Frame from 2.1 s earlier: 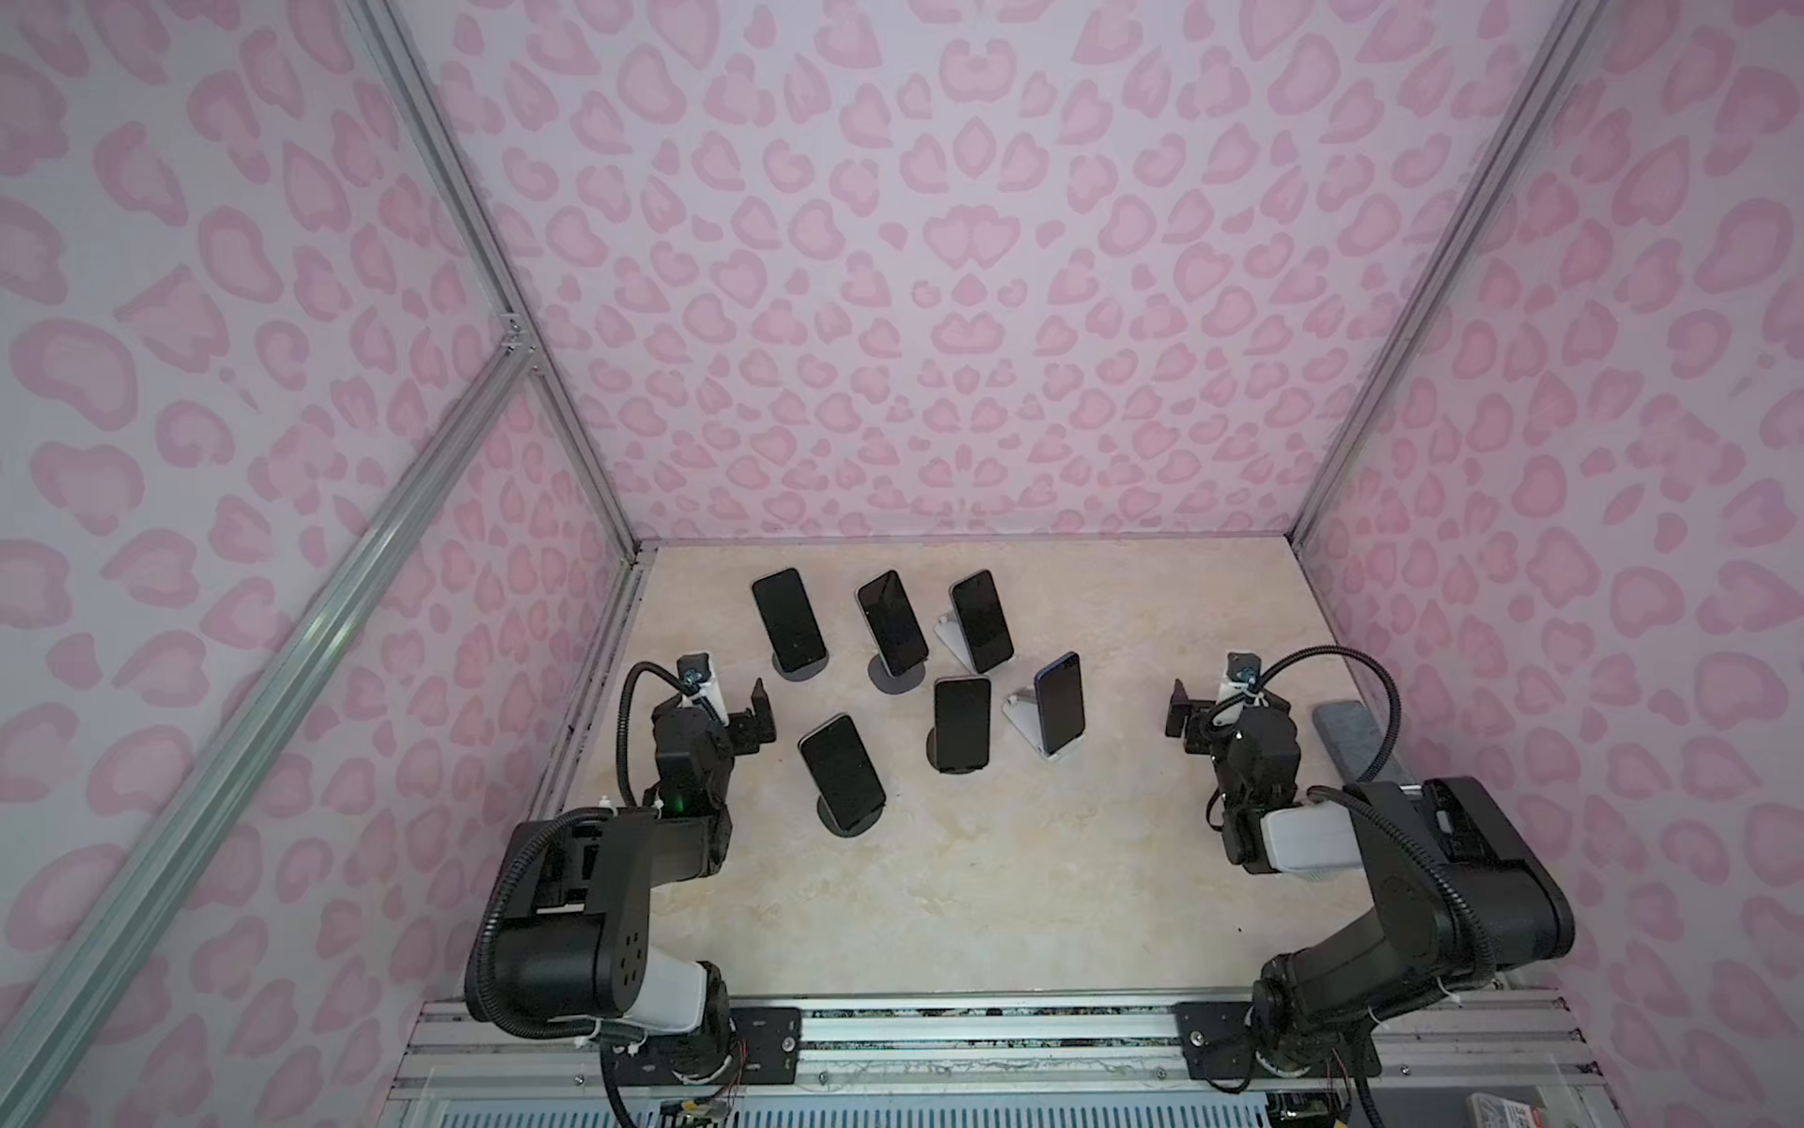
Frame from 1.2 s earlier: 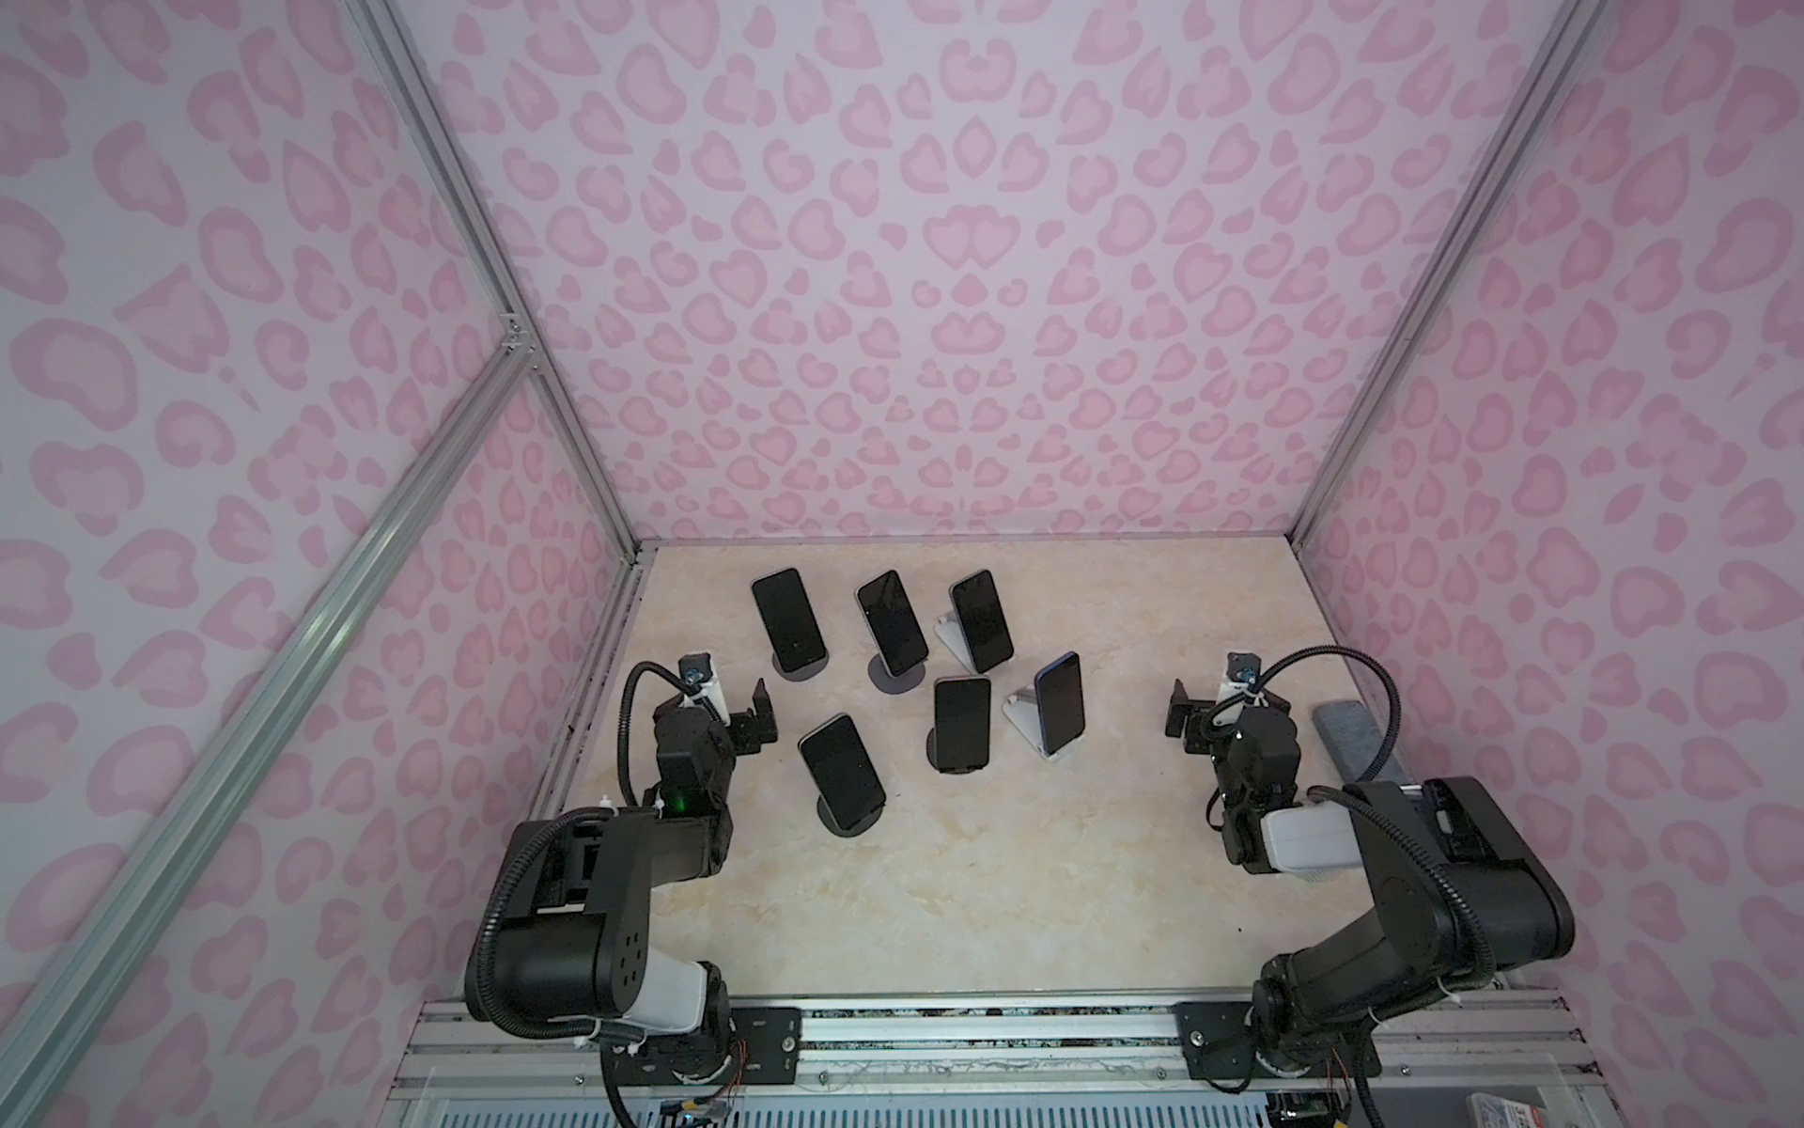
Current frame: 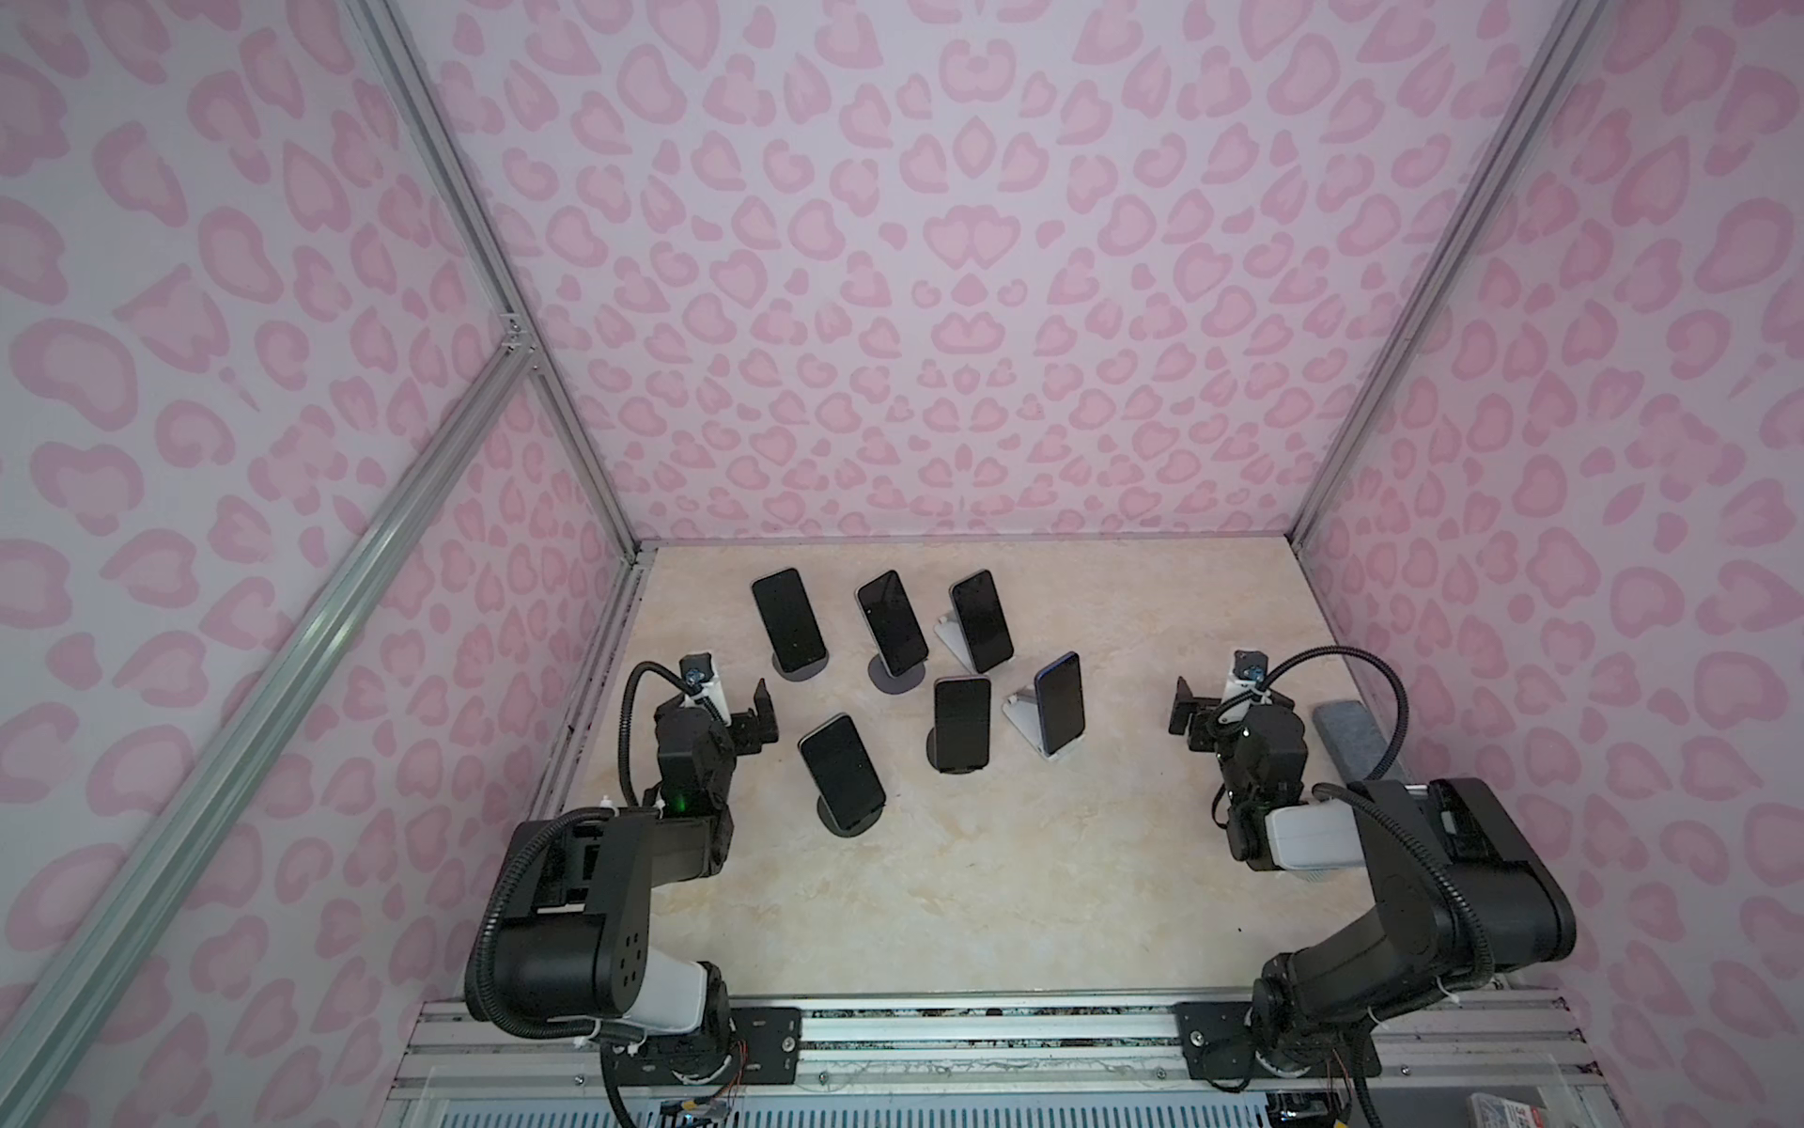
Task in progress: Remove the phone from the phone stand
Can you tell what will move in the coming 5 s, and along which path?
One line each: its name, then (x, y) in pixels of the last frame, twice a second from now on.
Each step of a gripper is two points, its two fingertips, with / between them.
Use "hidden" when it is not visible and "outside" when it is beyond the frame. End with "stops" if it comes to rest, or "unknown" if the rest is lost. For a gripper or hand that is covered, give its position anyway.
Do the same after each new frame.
robot's left gripper: (695, 690)/(764, 684) (623, 620)/(705, 602) (607, 579)/(675, 536) (662, 543)/(715, 499) (767, 565)/(826, 540) (842, 584)/(894, 570) (865, 592)/(911, 579) stops
robot's right gripper: (1182, 682)/(1254, 686) (1191, 613)/(1267, 619) (1260, 619)/(1322, 656) (1153, 646)/(1219, 662) (1087, 670)/(1158, 663) (1050, 666)/(1115, 644) (1035, 692)/(1093, 661) (1036, 693)/(1093, 660) (1028, 702)/(1079, 672) stops

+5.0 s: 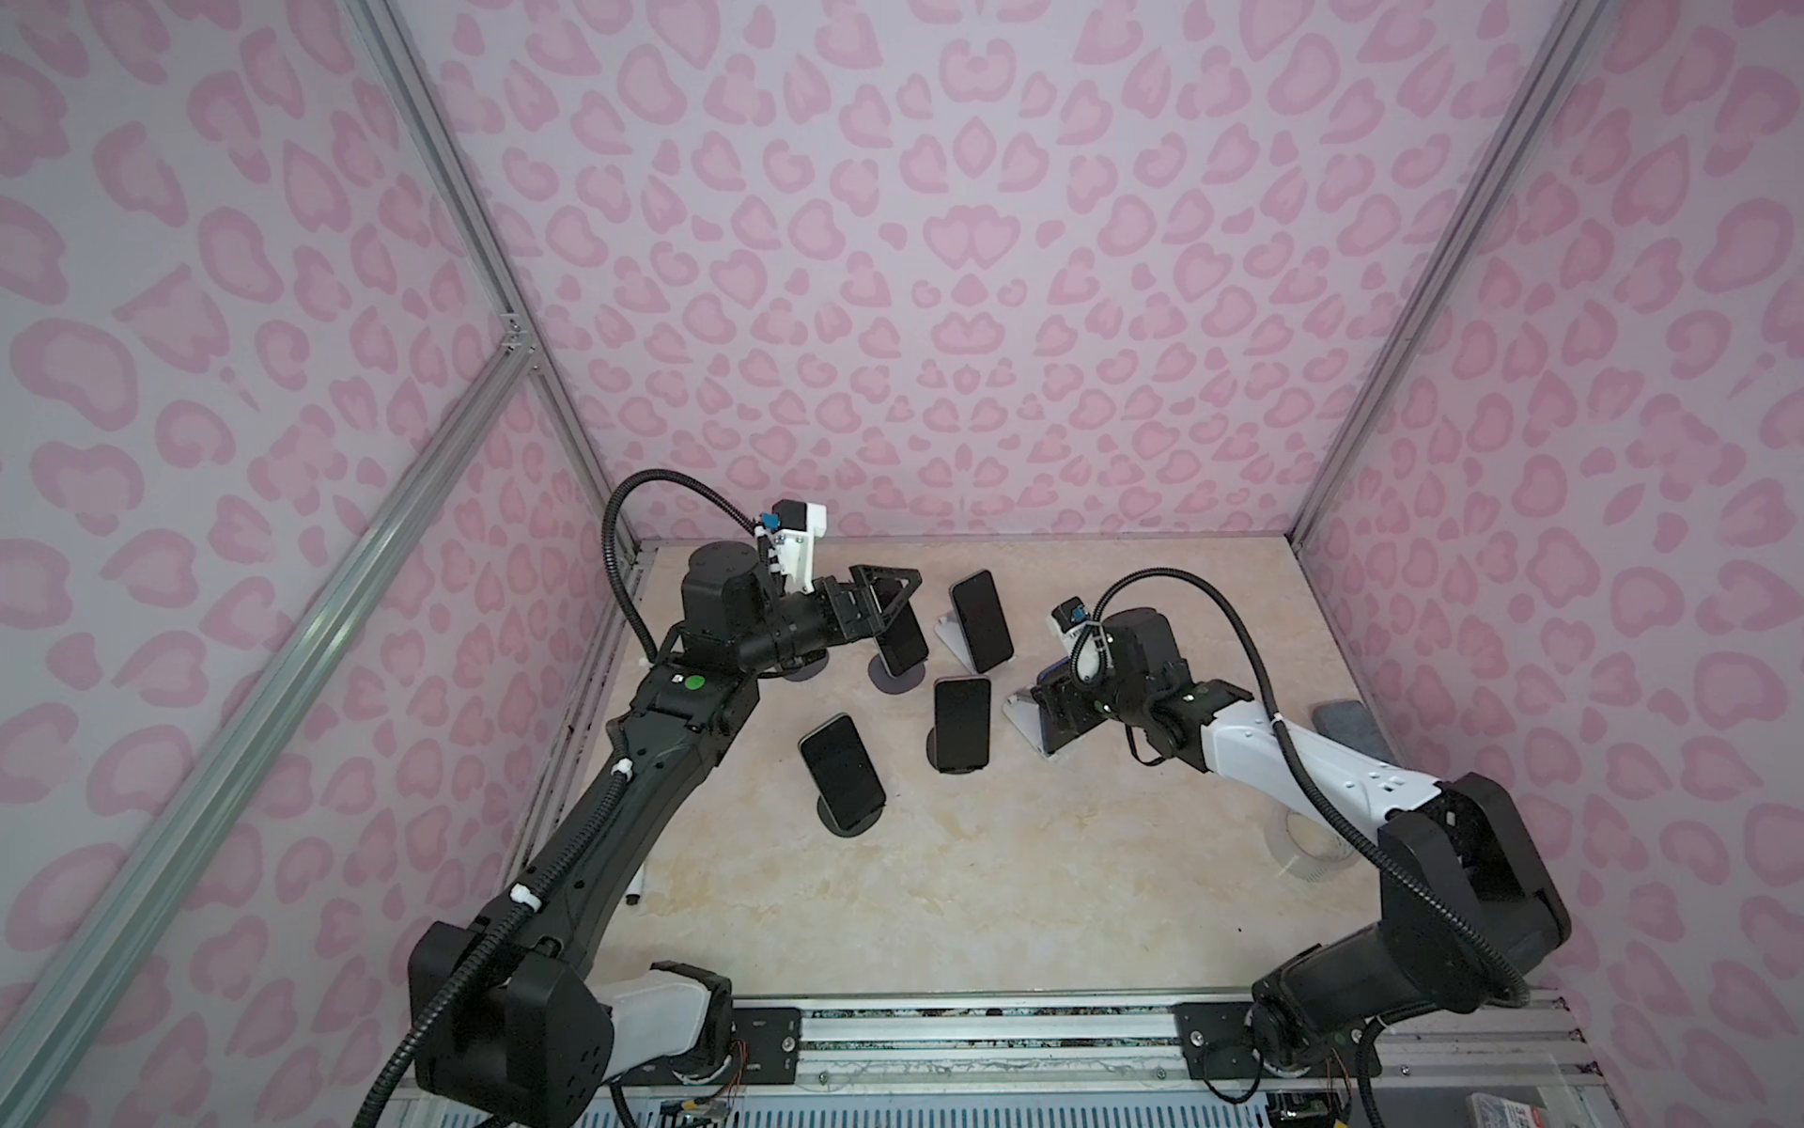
black phone with light edge: (1060, 702) (1054, 705) (1057, 705) (1077, 747) (1104, 809) (1122, 835) (1111, 858) (1111, 864) (1103, 867) stops
robot's left gripper: (876, 589)/(920, 579) (875, 588)/(919, 579) (872, 585)/(916, 576) (861, 581)/(907, 571) (925, 617)/(975, 609) (934, 637)/(985, 629) (935, 638)/(986, 630) (934, 639)/(986, 631) (929, 639)/(982, 630) (925, 638)/(980, 628) (908, 625)/(964, 618)
robot's right gripper: (1033, 693)/(1074, 670) (1029, 697)/(1071, 673) (1026, 695)/(1073, 667) (1051, 738)/(1104, 714) (1084, 787)/(1140, 776) (1094, 806)/(1150, 804) (1075, 819)/(1128, 817) (1078, 826)/(1131, 825) (1069, 832)/(1122, 830) (1064, 830)/(1117, 830) (1052, 835)/(1108, 832)

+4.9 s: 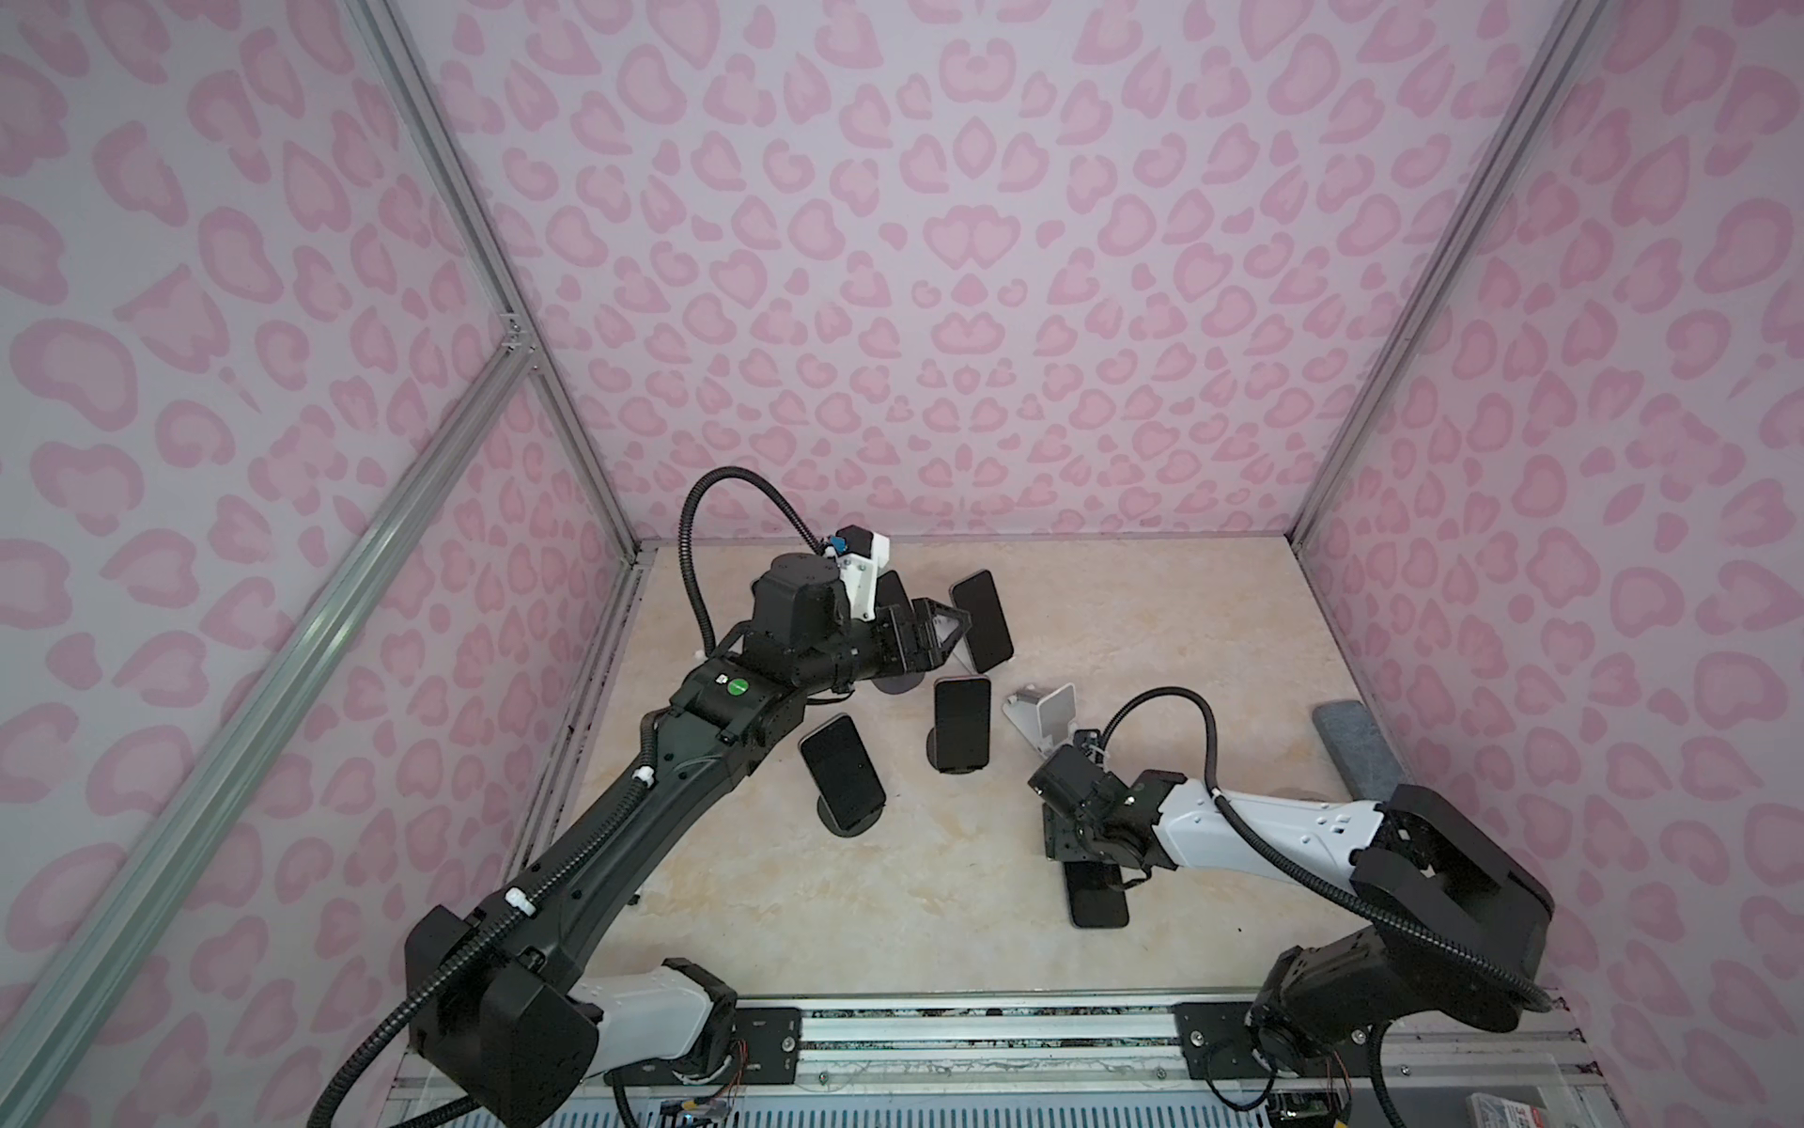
white phone stand: (1040, 716) (1040, 716) (1040, 716) (1040, 716) (1040, 716) (1042, 714) (1054, 697) (1074, 615) (1065, 629) (1065, 629) hidden
robot's left gripper: (915, 629)/(969, 620) (889, 613)/(948, 608) (868, 612)/(926, 602) (865, 606)/(922, 595) (865, 606)/(922, 595) (863, 607)/(920, 594) (859, 605)/(915, 592) (861, 607)/(916, 593) (865, 609)/(920, 595) (865, 606)/(923, 591) (851, 600)/(911, 587)
robot's right gripper: (1054, 833)/(1109, 831) (1054, 834)/(1113, 832) (1049, 714)/(1119, 702) (1036, 706)/(1098, 678) (1020, 724)/(1072, 695) (1035, 717)/(1073, 697) (1051, 697)/(1092, 682) (1062, 607)/(1105, 607) (1048, 614)/(1089, 620) (1038, 596)/(1095, 603) (1052, 647)/(1112, 651)

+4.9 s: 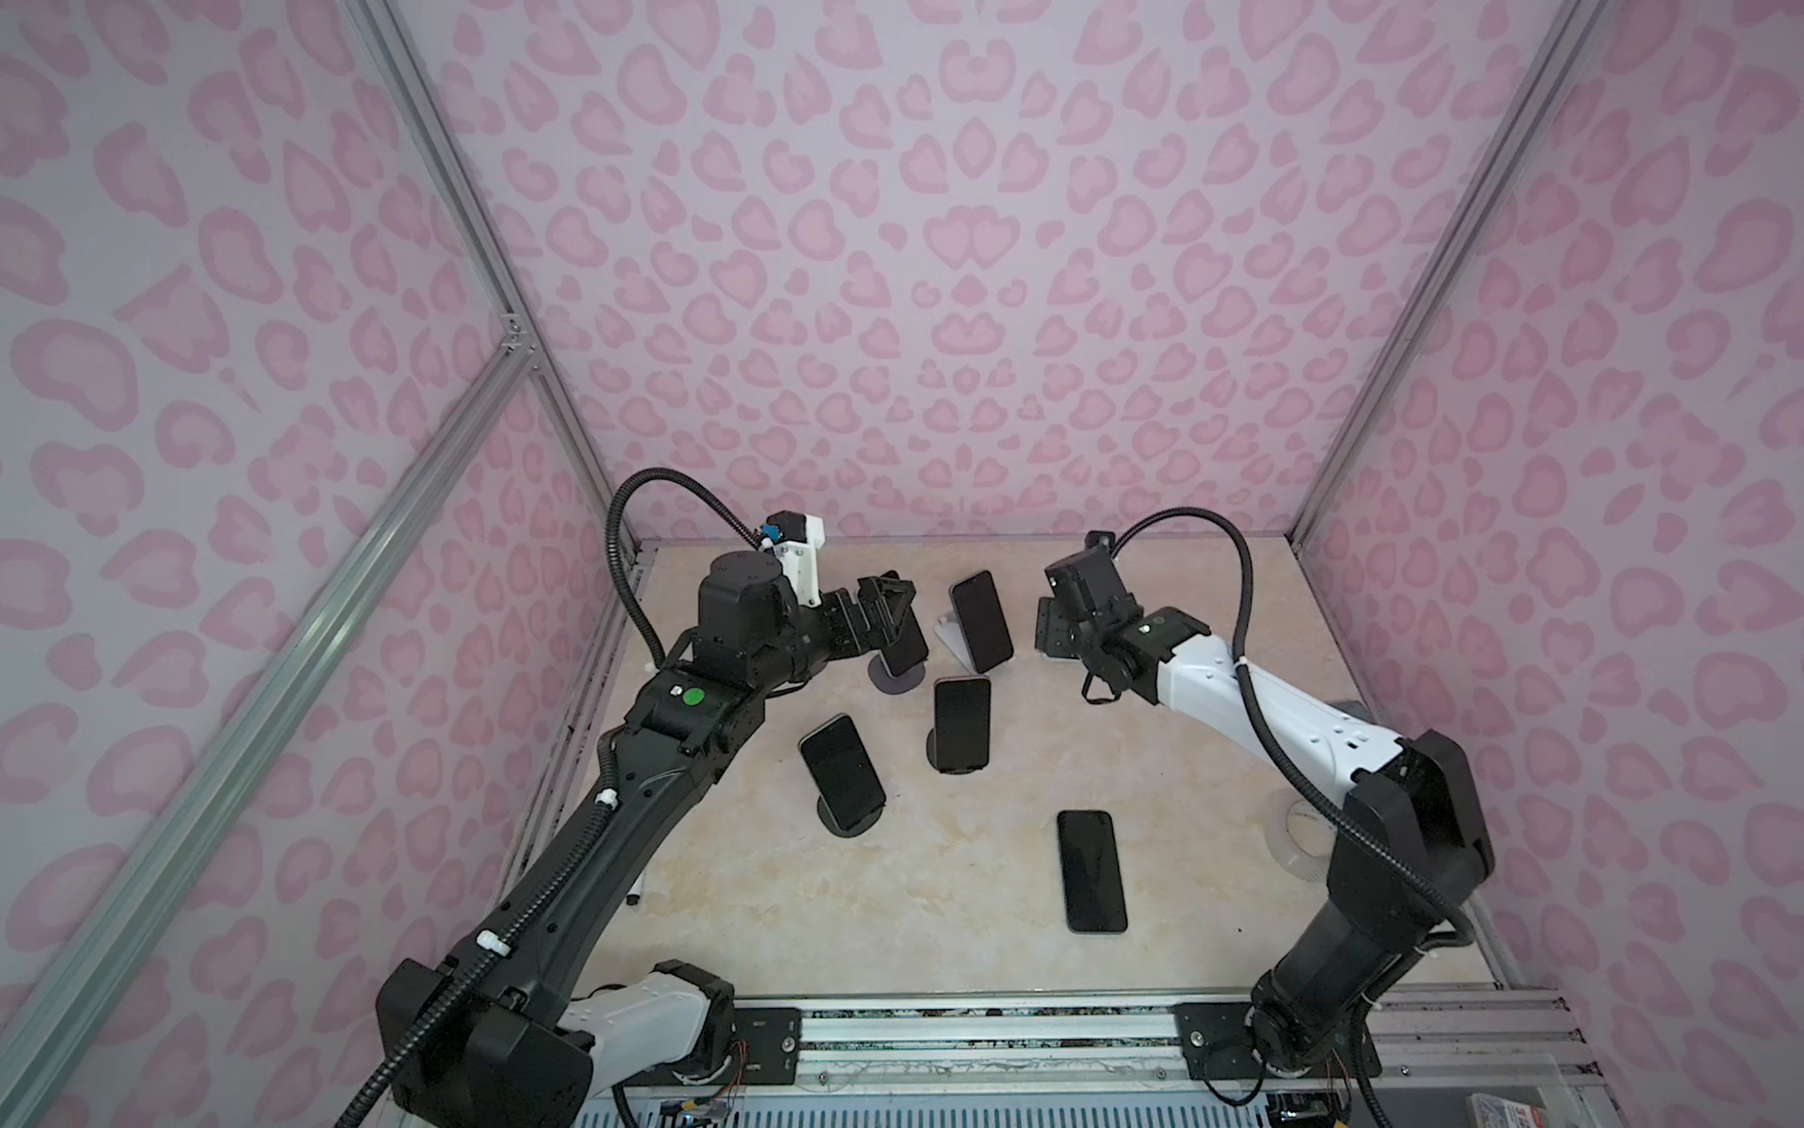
robot's left gripper: (851, 600)/(912, 588) (845, 600)/(903, 584) (842, 595)/(898, 579) (782, 586)/(843, 562) (752, 594)/(812, 562) (785, 603)/(837, 570) (820, 602)/(870, 572) (824, 603)/(870, 573) (836, 610)/(879, 578) stops
robot's right gripper: (1051, 618)/(1110, 623) (1080, 683)/(1144, 695) (1123, 699)/(1189, 715) (1060, 598)/(1135, 607) (1045, 663)/(1119, 662) (1020, 679)/(1098, 679) (943, 670)/(1020, 666) (923, 658)/(999, 653) (926, 671)/(998, 667) (929, 682)/(994, 678) (934, 689)/(993, 687)

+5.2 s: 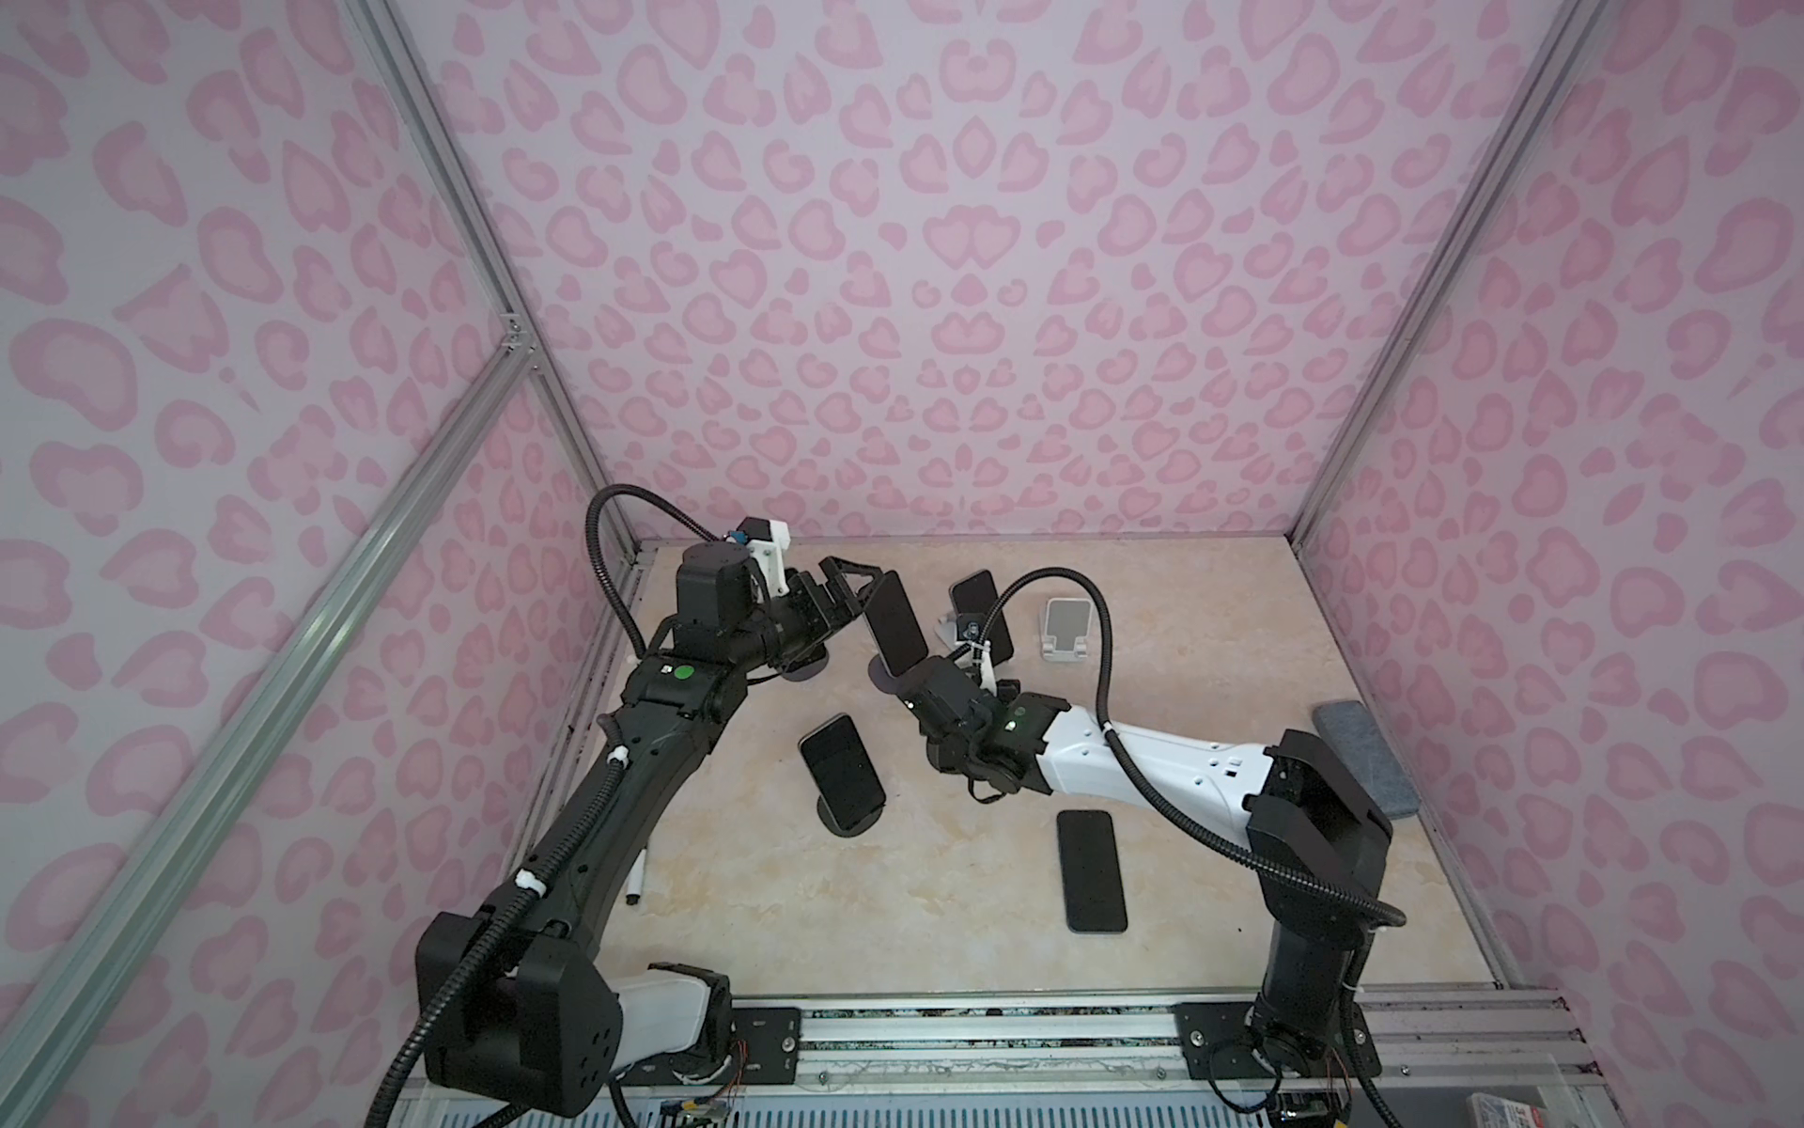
black phone: (961, 722) hidden hidden hidden hidden hidden (1028, 822) (1024, 831) (1017, 838) (1016, 844) (1020, 860)
robot's left gripper: (840, 607)/(882, 574) (841, 606)/(883, 574) (852, 608)/(893, 578) (908, 625)/(954, 607) (915, 627)/(962, 611) (912, 624)/(959, 610) (902, 625)/(952, 608) (875, 620)/(925, 599) (855, 617)/(905, 592) stops
robot's right gripper: (934, 690)/(990, 688) (926, 686)/(981, 683) (945, 684)/(1002, 681) (1022, 704)/(1082, 704) (1037, 728)/(1097, 728) (983, 774)/(1041, 768) (986, 786)/(1044, 781) (987, 803)/(1045, 796) (988, 799)/(1044, 793) (981, 795)/(1036, 790) (989, 810)/(1043, 807)

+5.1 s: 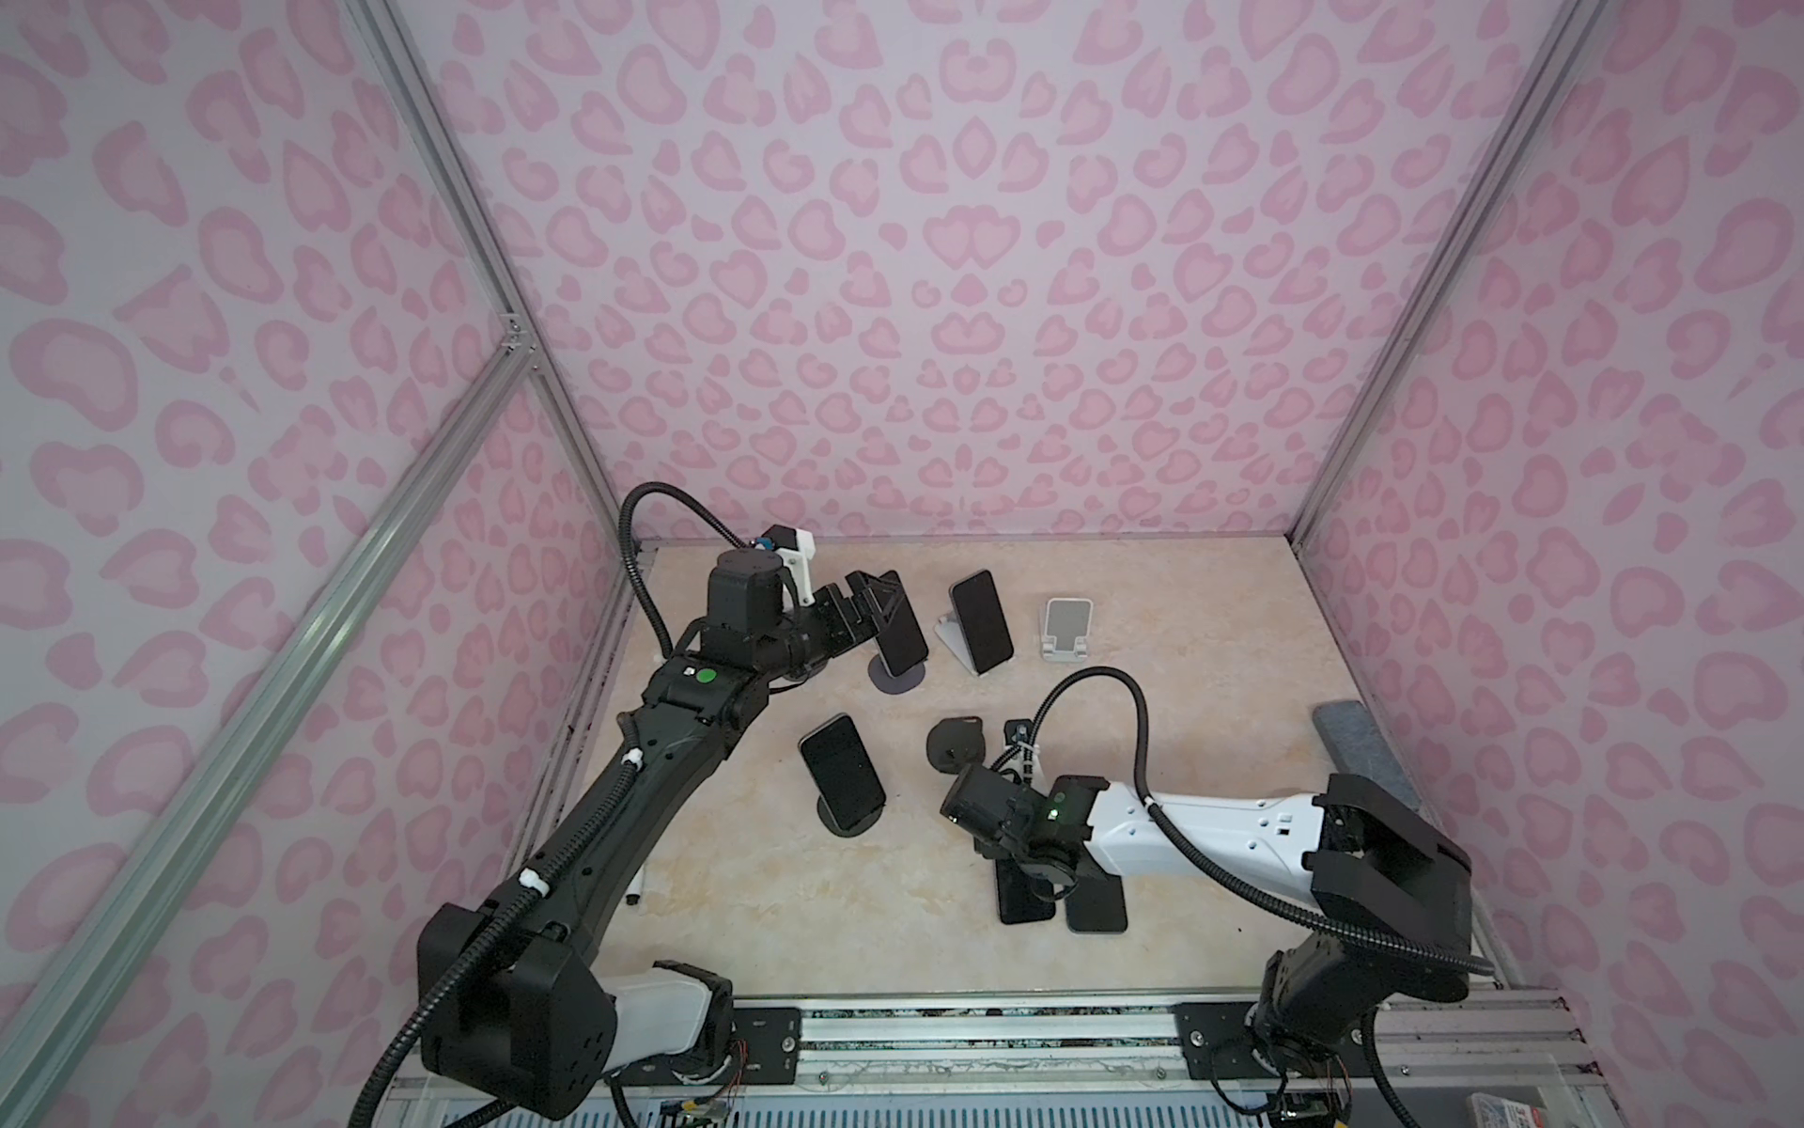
robot's left gripper: (854, 618)/(902, 590) (855, 619)/(903, 591) (857, 620)/(904, 592) (858, 621)/(905, 592) (858, 621)/(905, 592) (859, 623)/(906, 594) (860, 622)/(906, 594) (860, 623)/(907, 595) (861, 623)/(907, 595) (862, 623)/(908, 595) (802, 604)/(857, 575)
robot's right gripper: (987, 813)/(1041, 810) (981, 827)/(1034, 824) (985, 834)/(1038, 834) (988, 825)/(1043, 826) (988, 821)/(1045, 823) (982, 828)/(1039, 823) (971, 837)/(1028, 827) (966, 856)/(1027, 845) (992, 849)/(1046, 844) (984, 835)/(1054, 829) (956, 735)/(1033, 729)

